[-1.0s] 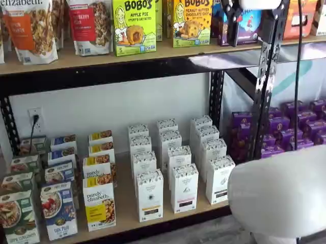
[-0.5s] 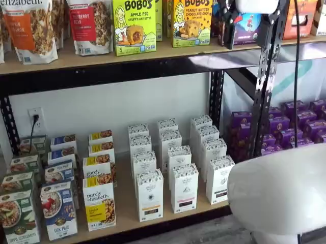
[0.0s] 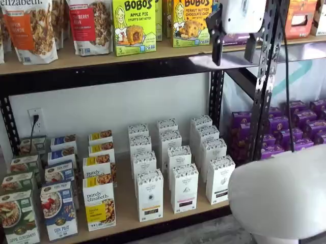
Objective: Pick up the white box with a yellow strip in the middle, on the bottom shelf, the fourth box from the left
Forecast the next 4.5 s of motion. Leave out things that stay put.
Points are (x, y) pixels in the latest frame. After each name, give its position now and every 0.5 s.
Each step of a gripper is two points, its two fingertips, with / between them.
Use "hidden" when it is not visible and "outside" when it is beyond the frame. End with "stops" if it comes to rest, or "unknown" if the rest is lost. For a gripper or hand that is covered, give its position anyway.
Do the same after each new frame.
gripper: (218, 61)/(247, 59) (205, 81)/(232, 78) (187, 104)/(214, 101) (174, 123)/(200, 119) (167, 137)/(192, 133) (160, 145)/(183, 141) (149, 156)/(172, 153) (144, 170)/(167, 166) (148, 182)/(169, 176) (150, 187)/(171, 182)

